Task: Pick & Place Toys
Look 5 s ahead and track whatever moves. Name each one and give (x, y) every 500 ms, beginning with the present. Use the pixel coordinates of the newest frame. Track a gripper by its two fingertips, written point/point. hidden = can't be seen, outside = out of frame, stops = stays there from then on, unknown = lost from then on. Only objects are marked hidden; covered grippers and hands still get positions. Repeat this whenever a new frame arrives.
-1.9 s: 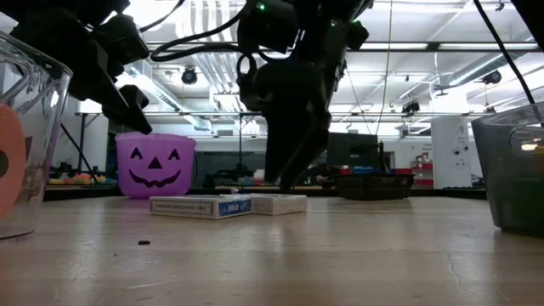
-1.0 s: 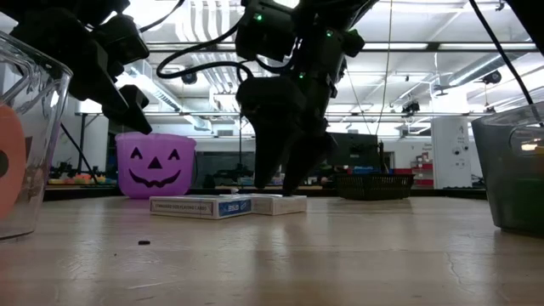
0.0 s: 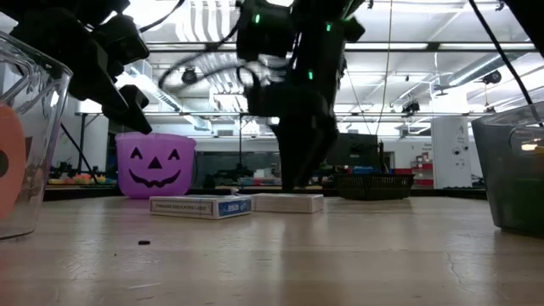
red and white card box: (281, 202) (286, 202) (290, 201) (292, 200) (292, 199) (289, 192) (285, 186) (284, 184) (285, 184) (285, 184) (282, 172)
robot's right gripper: (287, 186)/(301, 186) (294, 215)/(305, 202) (306, 208)/(315, 191) (315, 200)/(317, 179) (312, 208)/(309, 193) (316, 228)/(312, 216) (314, 219)/(314, 217) (321, 211)/(321, 211) (317, 169)/(325, 171) (275, 160)/(296, 164) (280, 187)/(295, 186)

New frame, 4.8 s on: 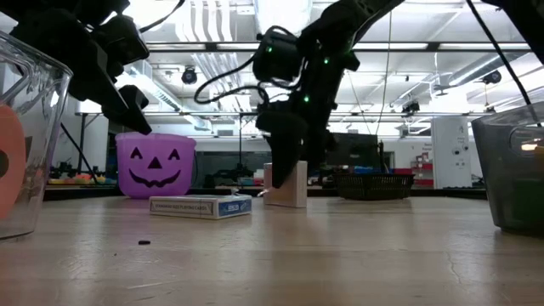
red and white card box: (285, 184) (277, 156) (269, 128) (316, 127) (380, 147) (373, 166) (374, 173) stops
blue and white card box: (201, 207) (201, 207) (201, 207) (201, 207) (201, 207) (201, 207) (201, 207) (200, 207) (197, 207) (195, 207) (215, 207)
robot's right gripper: (275, 184)/(297, 184) (285, 179)/(287, 179) (247, 132)/(249, 134) (329, 119)/(330, 120) (378, 146)/(381, 145) (370, 170)/(371, 168) (364, 163)/(371, 156) (337, 129)/(346, 135) (285, 110)/(292, 124) (223, 178)/(240, 175) (210, 222)/(227, 221)

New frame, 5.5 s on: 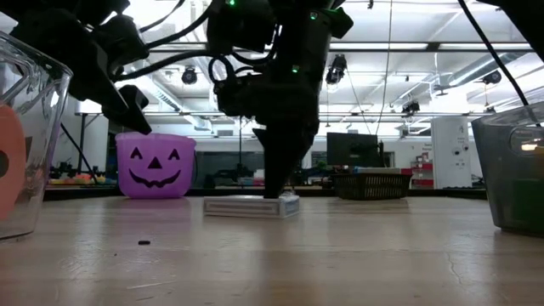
blue and white card box: (252, 206) (265, 205) (279, 204) (285, 203) (285, 202) (286, 201) (296, 201) (306, 201) stops
robot's right gripper: (279, 218)/(280, 217) (300, 183)/(300, 183) (292, 148)/(292, 148) (298, 180)/(301, 176) (287, 209)/(297, 195) (292, 221)/(299, 203) (314, 225)/(315, 220) (313, 199)/(313, 199) (313, 176)/(313, 175) (309, 175)/(309, 171) (314, 195)/(314, 197)

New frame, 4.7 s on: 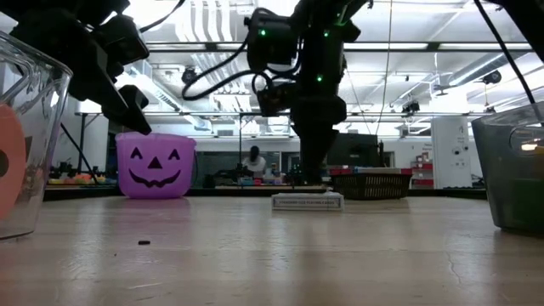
blue and white card box: (308, 201) (303, 202) (298, 203) (293, 204) (298, 204) (303, 205) (313, 205) (326, 204) (331, 204) stops
robot's right gripper: (307, 178)/(307, 174) (312, 210)/(311, 212) (304, 222)/(304, 223) (304, 206)/(304, 206) (322, 160)/(322, 160) (262, 153)/(262, 153) (270, 184)/(270, 184) (311, 195)/(311, 195) (305, 155)/(302, 152) (341, 186)/(334, 176) (342, 200)/(335, 193)

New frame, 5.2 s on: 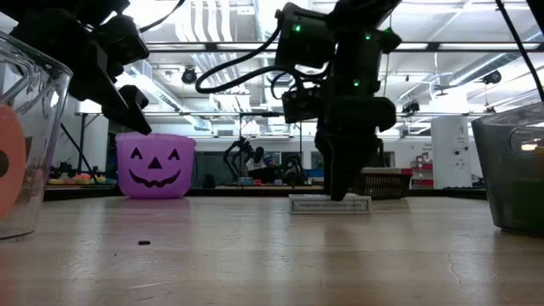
blue and white card box: (331, 204) (331, 204) (331, 203) (322, 195) (307, 152) (330, 128) (354, 144) (358, 159) (362, 167) (368, 171) (368, 174)
robot's right gripper: (337, 198)/(330, 195) (336, 223)/(328, 217) (338, 224)/(332, 216) (325, 201)/(318, 195) (293, 156)/(292, 159) (322, 129)/(331, 129) (352, 149)/(365, 143) (346, 168)/(356, 157) (362, 176)/(369, 161) (365, 178)/(372, 160) (365, 170)/(368, 157)

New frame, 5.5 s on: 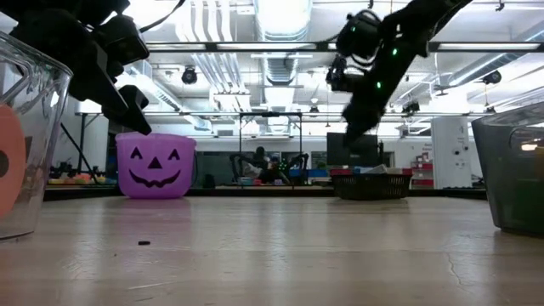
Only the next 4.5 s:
robot's left gripper: (148, 134)/(124, 114) (148, 134)/(124, 114) (148, 134)/(124, 114) (112, 161)/(62, 161) (116, 159)/(74, 154) (148, 137)/(120, 127) (161, 124)/(128, 121) (176, 62)/(143, 39) (141, 76)/(111, 52) (136, 93)/(111, 67)
robot's right gripper: (345, 146)/(351, 138) (294, 20)/(286, 39) (330, 27)/(316, 47) (340, 46)/(319, 64) (360, 32)/(335, 52) outside/(403, 3) outside outside (513, 8)/(465, 30) (473, 55)/(441, 66)

